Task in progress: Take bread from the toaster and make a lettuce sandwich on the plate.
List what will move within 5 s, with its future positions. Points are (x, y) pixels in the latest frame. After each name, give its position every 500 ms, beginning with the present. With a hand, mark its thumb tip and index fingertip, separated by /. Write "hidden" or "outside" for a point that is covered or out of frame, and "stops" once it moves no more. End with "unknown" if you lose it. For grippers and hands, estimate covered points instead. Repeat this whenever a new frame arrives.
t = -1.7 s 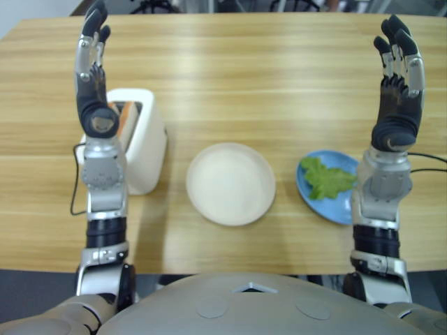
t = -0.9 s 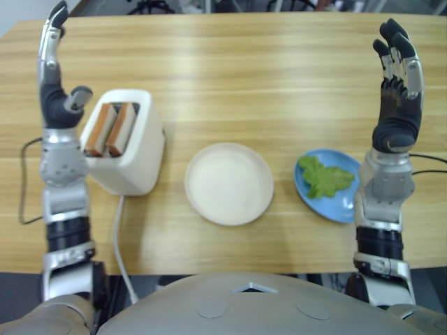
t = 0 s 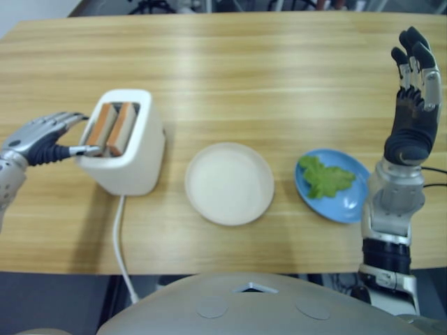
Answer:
bread slice: (104, 134) (106, 131) (108, 128) (106, 119) (94, 87) (108, 71) (210, 119) (237, 168) (245, 183) (235, 186) (236, 186)
left robot hand: (101, 149)/(88, 117) (103, 143)/(90, 117) (104, 137)/(92, 116) (101, 125)/(89, 110) (80, 88)/(65, 79) (90, 70)/(73, 63) (201, 126)/(194, 111) (226, 179)/(230, 158) (231, 194)/(241, 153) (211, 166)/(213, 106) (181, 125)/(169, 57)
right robot hand: (413, 154)/(417, 45) (416, 156)/(421, 47) (419, 158)/(424, 49) (421, 159)/(428, 51) (422, 160)/(430, 52) (423, 159)/(431, 51) (420, 152)/(427, 44) (419, 150)/(425, 42) (427, 150)/(434, 42) (398, 162)/(404, 82) (332, 195)/(330, 157)

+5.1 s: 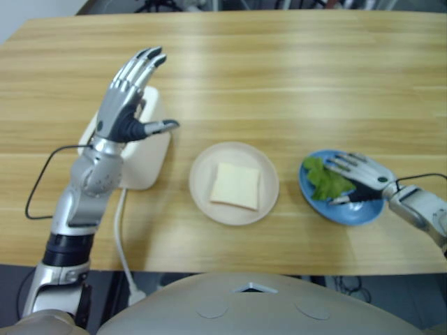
green lettuce leaf: (328, 179) (327, 175) (324, 173) (314, 151) (261, 168) (247, 178) (245, 182) (246, 182) (249, 183) (249, 190) (249, 189)
left robot hand: (179, 125)/(166, 57) (179, 126)/(166, 59) (178, 126)/(165, 60) (179, 122)/(167, 54) (182, 122)/(169, 53) (184, 123)/(171, 55) (186, 124)/(173, 57) (189, 126)/(177, 60) (192, 127)/(182, 64) (184, 129)/(173, 71) (159, 131)/(146, 87)
right robot hand: (329, 203)/(324, 166) (333, 188)/(325, 167) (337, 180)/(329, 166) (334, 155)/(328, 142) (281, 165)/(274, 154) (264, 176)/(255, 154) (258, 183)/(248, 147) (258, 182)/(248, 140) (258, 189)/(244, 144) (260, 204)/(241, 150) (287, 183)/(281, 123)

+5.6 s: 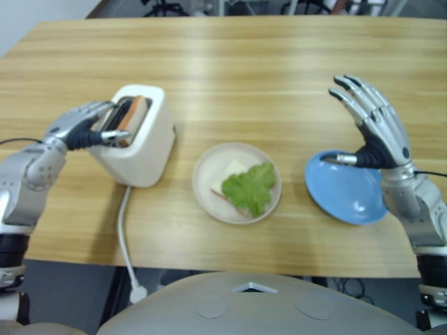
bread slice: (133, 125) (135, 122) (138, 118) (140, 115) (145, 96) (181, 119) (217, 141) (247, 160) (251, 164) (253, 171) (253, 179)
left robot hand: (129, 134)/(114, 105) (132, 127)/(119, 103) (135, 119)/(124, 101) (138, 112)/(129, 98) (135, 84)/(126, 71) (174, 115)/(167, 101) (212, 145)/(208, 130) (243, 171)/(242, 155) (247, 177)/(248, 160) (249, 190)/(254, 169) (250, 216)/(262, 180)
right robot hand: (321, 158)/(329, 91) (318, 161)/(326, 94) (315, 164)/(322, 97) (313, 166)/(319, 100) (315, 167)/(321, 100) (313, 165)/(317, 99) (310, 163)/(314, 97) (308, 162)/(311, 95) (304, 166)/(303, 101) (302, 169)/(298, 105) (303, 171)/(299, 108)

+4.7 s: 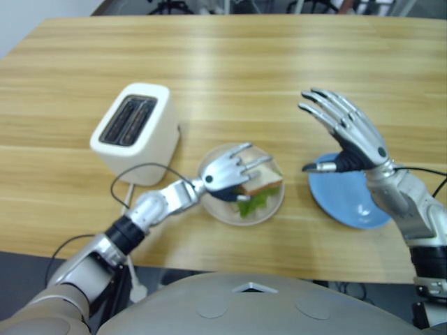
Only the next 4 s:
bread slice: (242, 189) (242, 189) (242, 189) (242, 187) (240, 180) (238, 171) (238, 164) (241, 159) (243, 155)
bread slice: (254, 174) (253, 182) (251, 183) (251, 183) (248, 175) (244, 166) (243, 158) (246, 154) (248, 151)
green lettuce leaf: (252, 189) (252, 191) (252, 191) (252, 191) (249, 184) (245, 174) (244, 167) (247, 162) (249, 159)
beige plate: (240, 184) (240, 184) (240, 184) (240, 184) (238, 177) (235, 167) (234, 160) (237, 156) (239, 152)
left robot hand: (250, 198)/(256, 174) (249, 228)/(265, 184) (247, 197)/(258, 145) (197, 200)/(205, 168) (192, 203)/(199, 181) (201, 204)/(208, 189) (192, 195)/(199, 165) (156, 169)/(163, 93) (128, 148)/(135, 35)
right robot hand: (302, 169)/(298, 105) (304, 172)/(299, 110) (315, 169)/(313, 106) (325, 192)/(315, 152) (308, 200)/(298, 172) (284, 201)/(277, 184) (288, 194)/(282, 168) (334, 172)/(326, 110) (372, 155)/(362, 64)

